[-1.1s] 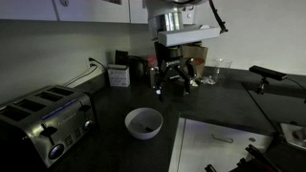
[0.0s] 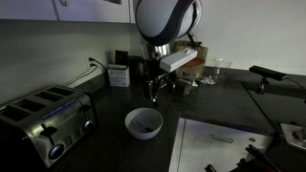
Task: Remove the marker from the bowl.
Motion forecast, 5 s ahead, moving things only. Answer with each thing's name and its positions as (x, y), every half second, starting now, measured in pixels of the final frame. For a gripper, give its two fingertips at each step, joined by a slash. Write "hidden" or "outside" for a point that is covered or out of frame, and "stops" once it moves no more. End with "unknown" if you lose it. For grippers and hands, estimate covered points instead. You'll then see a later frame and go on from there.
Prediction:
gripper: (170, 94)/(156, 105) (152, 100)/(144, 111) (141, 109)/(134, 119) (139, 117)/(132, 125) (138, 119)/(133, 124) (131, 118)/(131, 118) (134, 108)/(132, 110) (140, 112)/(134, 120) (143, 116)/(137, 124) (142, 124)/(139, 131) (141, 127)/(140, 129)

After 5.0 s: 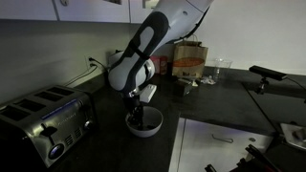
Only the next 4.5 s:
black-capped marker: (143, 126) (150, 114) (157, 103) (165, 95) (175, 96) (183, 96) (184, 95) (186, 95) stops
gripper: (141, 127)/(140, 129) (140, 117)/(139, 118) (148, 102)/(146, 103) (163, 92)/(162, 93) (179, 93)/(177, 93) (181, 94)/(179, 94) (181, 93)/(180, 94) (185, 94)/(183, 94) (185, 94)/(182, 95) (187, 88)/(177, 90)

